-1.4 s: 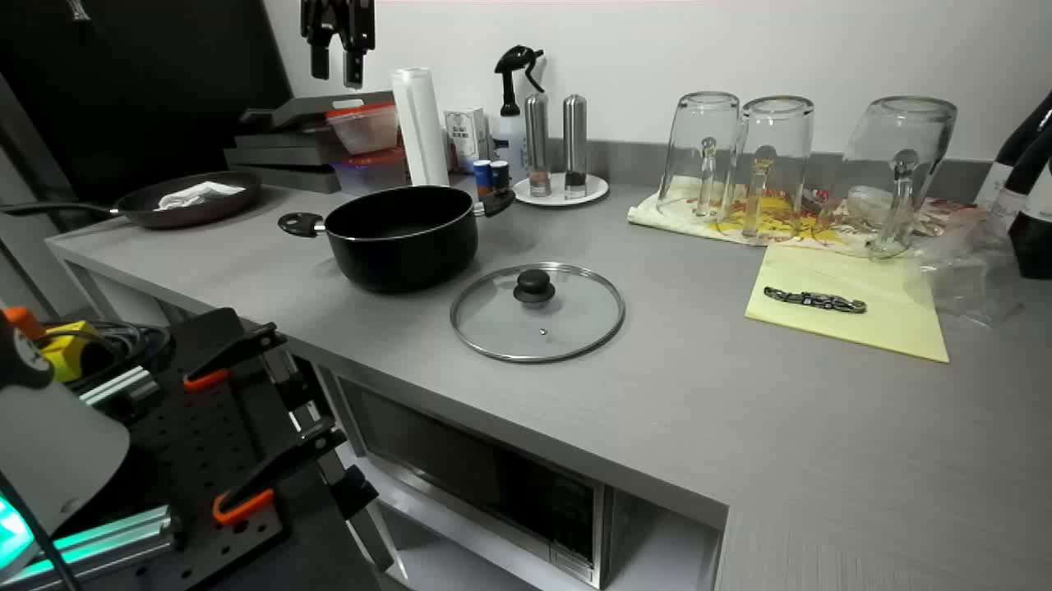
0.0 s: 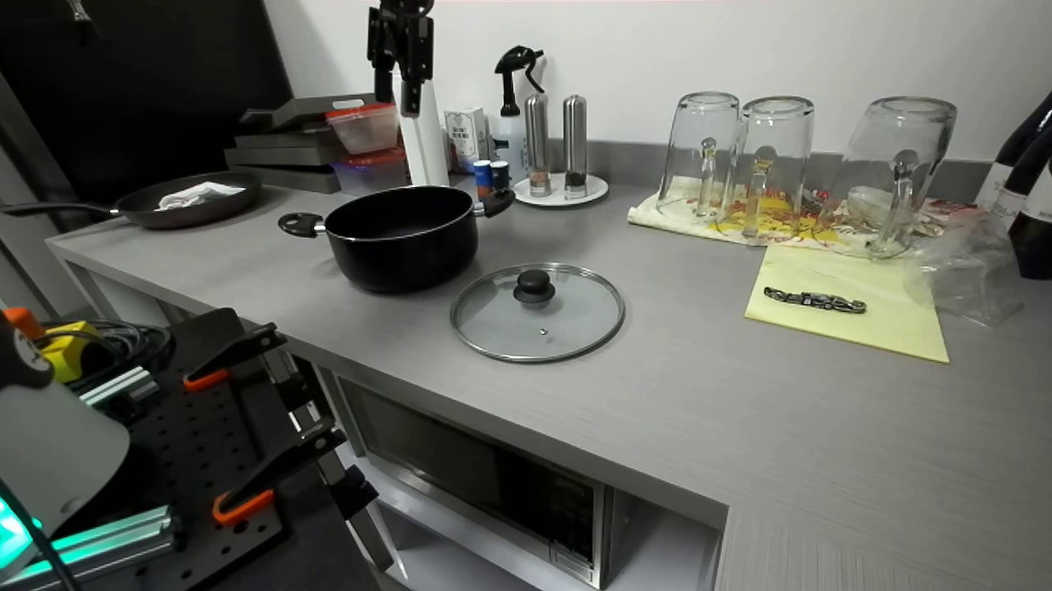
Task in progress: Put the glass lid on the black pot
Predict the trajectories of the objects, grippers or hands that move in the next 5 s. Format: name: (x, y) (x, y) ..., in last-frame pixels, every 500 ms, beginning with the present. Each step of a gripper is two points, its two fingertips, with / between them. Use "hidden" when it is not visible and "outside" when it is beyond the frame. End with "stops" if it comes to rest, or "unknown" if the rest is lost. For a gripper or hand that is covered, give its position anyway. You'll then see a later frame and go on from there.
glass lid with black knob: (537, 310) (537, 310) (537, 310) (537, 310) (537, 310) (537, 310) (537, 311) (539, 311) (547, 299) (563, 251) (517, 196)
gripper: (412, 119)/(387, 106) (477, 177)/(458, 156) (511, 233)/(497, 207) (540, 264)/(530, 236) (545, 288)/(538, 259) (540, 293)/(534, 264) (535, 299)/(531, 272) (532, 297)/(530, 281) (541, 286)/(539, 270) (560, 237)/(553, 222) (517, 176)/(506, 165)

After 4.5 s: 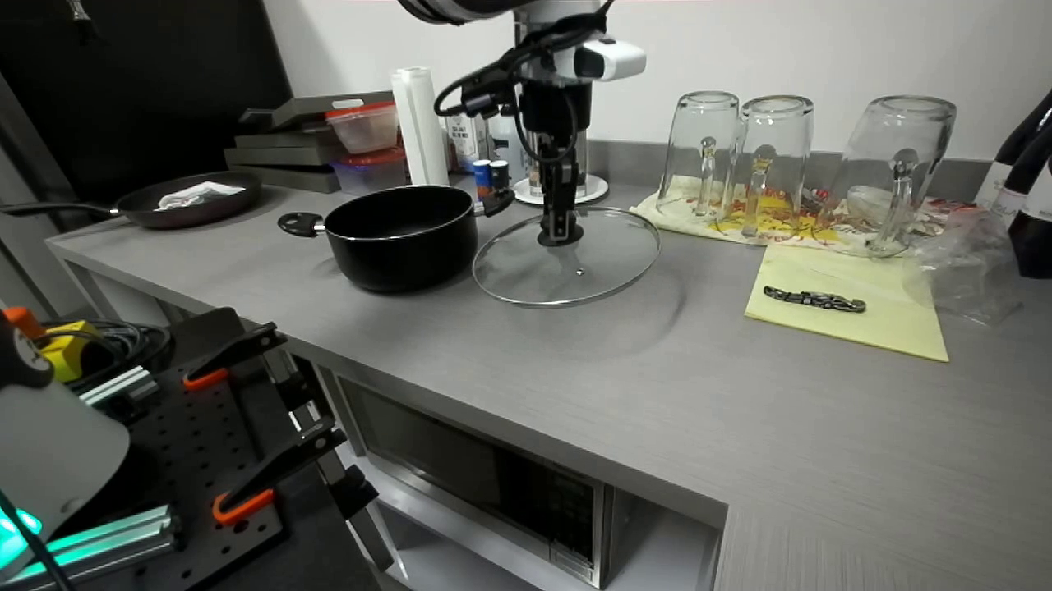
glass lid with black knob: (565, 254) (522, 198) (461, 171) (418, 174) (409, 191) (405, 202) (403, 205) stops
gripper: (560, 241)/(554, 226) (520, 179)/(510, 169) (459, 149)/(445, 142) (420, 152)/(405, 147) (414, 171)/(397, 167) (412, 182)/(395, 178) (408, 185)/(390, 183) stops

